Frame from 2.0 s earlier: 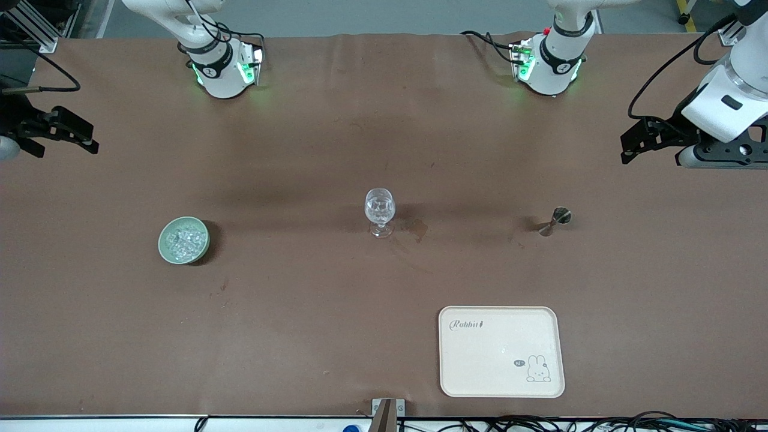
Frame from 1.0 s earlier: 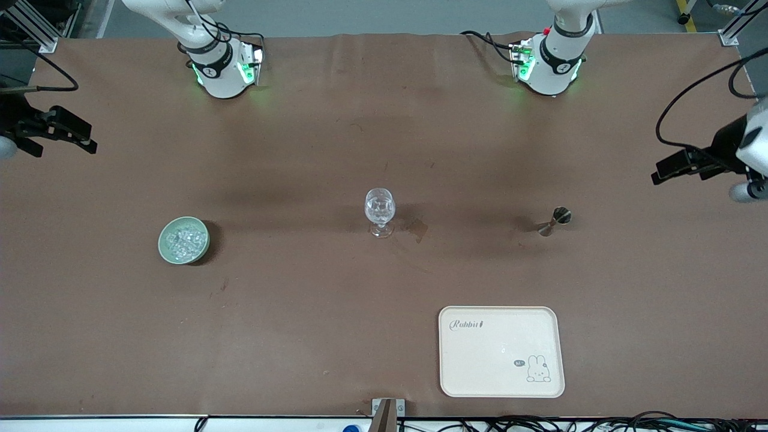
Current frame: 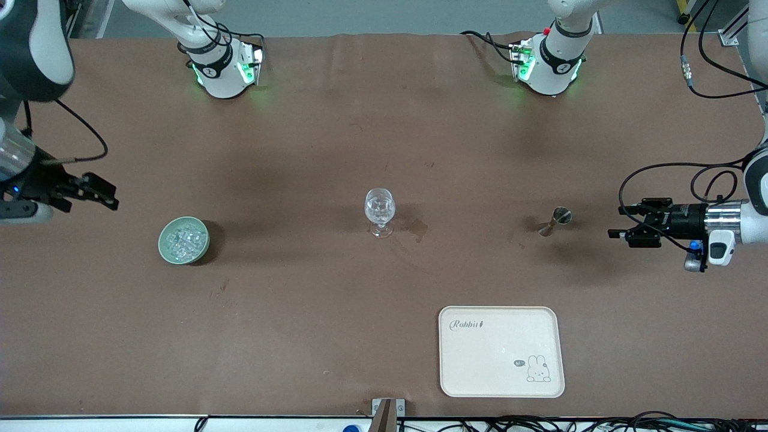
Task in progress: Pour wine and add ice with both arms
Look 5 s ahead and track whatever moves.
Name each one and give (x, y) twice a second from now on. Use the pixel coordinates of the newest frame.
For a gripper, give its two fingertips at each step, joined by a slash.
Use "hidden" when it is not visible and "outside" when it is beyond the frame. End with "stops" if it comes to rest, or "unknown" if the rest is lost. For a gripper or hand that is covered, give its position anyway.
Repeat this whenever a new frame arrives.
metal jigger: (556, 221) (556, 221) (556, 221) (556, 221) (556, 221) (556, 221) (556, 221) (555, 221) (553, 222) (549, 223) (532, 224)
robot's left gripper: (609, 233)/(618, 211) (587, 240)/(591, 214) (573, 245)/(574, 218) (562, 242)/(564, 216) (557, 240)/(560, 216) (554, 239)/(557, 216) (549, 237)/(552, 215) (546, 233)/(548, 217) (545, 228)/(546, 221) (541, 229)/(543, 222) (527, 230)/(529, 223)
robot's right gripper: (71, 208)/(114, 206) (111, 239)/(149, 238) (140, 243)/(174, 242) (153, 239)/(184, 239) (163, 237)/(190, 238) (180, 238)/(188, 238) (172, 238)/(180, 238) (125, 231)/(133, 232) (91, 220)/(101, 221) (74, 183)/(85, 184) (74, 168)/(86, 168)

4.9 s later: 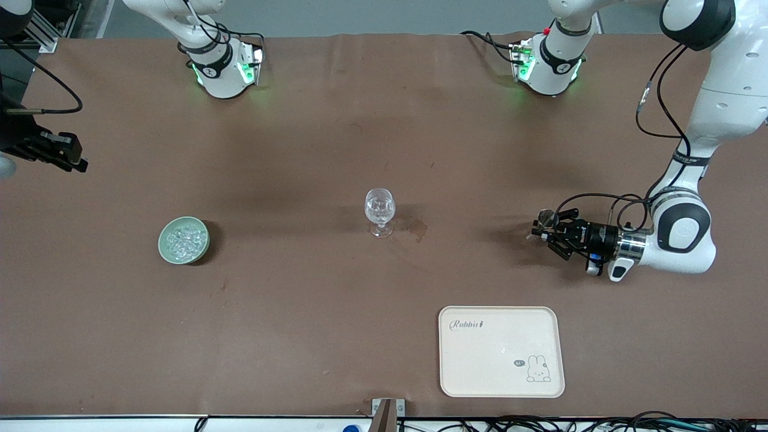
metal jigger: (541, 223) (501, 225) (460, 215) (438, 205) (418, 194) (401, 184) (400, 189) (394, 192) stops
robot's left gripper: (532, 230)/(533, 223) (494, 232)/(495, 225) (453, 222)/(455, 215) (430, 215)/(431, 207) (408, 205)/(410, 197) (407, 194)/(409, 187) (408, 200)/(409, 192) (402, 203)/(403, 196) stops

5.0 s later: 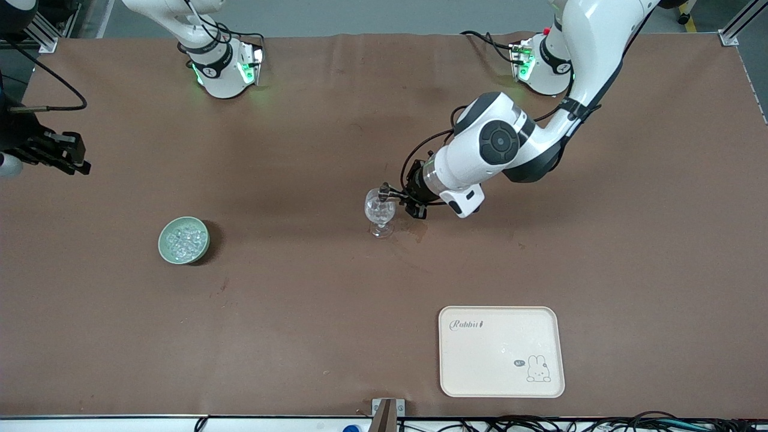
metal jigger: (389, 193) (389, 193) (389, 193) (387, 192) (388, 193) (390, 199) (431, 226) (476, 249) (530, 256) (553, 254) (567, 251)
robot's left gripper: (402, 203)/(403, 195) (400, 200)/(400, 192) (403, 200)/(403, 192) (401, 199)/(401, 191) (402, 202)/(402, 194) (402, 206)/(401, 198) (422, 225)/(422, 216) (476, 261)/(476, 251) (521, 265)/(521, 256) (553, 259)/(552, 251) (561, 257)/(560, 249)
robot's right gripper: (75, 170)/(87, 170) (75, 170)/(87, 170) (76, 170)/(87, 170) (76, 170)/(88, 170) (76, 170)/(88, 170) (77, 170)/(89, 170) (91, 172)/(102, 172) (187, 202)/(198, 203) (279, 223)/(289, 225) (326, 218)/(335, 219) (357, 208)/(366, 209)

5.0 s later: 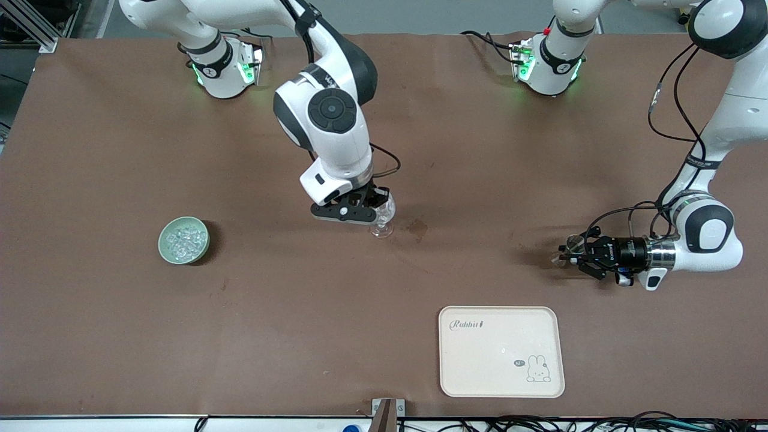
metal jigger: (566, 251) (559, 249) (558, 248) (558, 249) (557, 257) (557, 287) (559, 317) (555, 328) stops
robot's left gripper: (560, 256)/(560, 249) (551, 254)/(551, 247) (551, 252)/(551, 245) (551, 252)/(551, 245) (549, 261)/(548, 254) (549, 295)/(547, 287) (552, 327)/(548, 319) (548, 337)/(544, 330) (548, 339)/(541, 326) (571, 344)/(553, 311) (592, 321)/(583, 287)
robot's right gripper: (357, 208)/(366, 209) (367, 203)/(376, 204) (372, 201)/(381, 202) (370, 202)/(382, 204) (358, 203)/(390, 207) (310, 205)/(347, 214) (195, 208)/(233, 217) (124, 207)/(161, 215) (69, 194)/(113, 197) (30, 169)/(81, 172) (43, 160)/(91, 160)

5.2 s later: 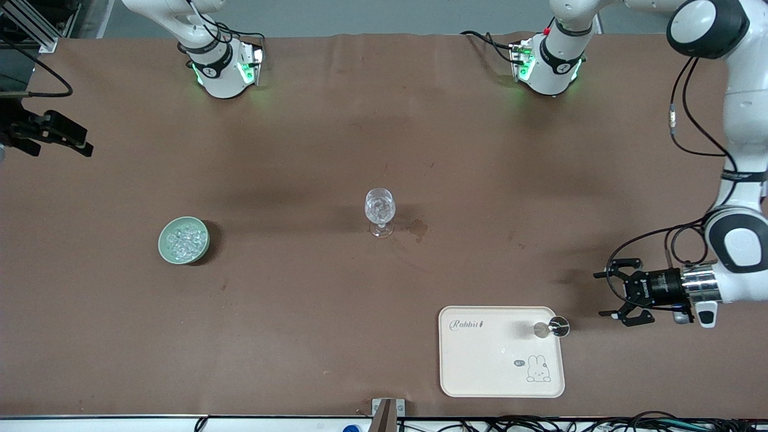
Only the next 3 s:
robot's left gripper: (600, 313)/(594, 278) (616, 288)/(623, 254) (612, 263)/(641, 238) (638, 223)/(687, 211) (647, 168)/(698, 163) (636, 148)/(686, 144) unknown
robot's right gripper: (41, 152)/(90, 152) (17, 152)/(68, 152) (25, 152)/(76, 151) (31, 150)/(82, 147) stops

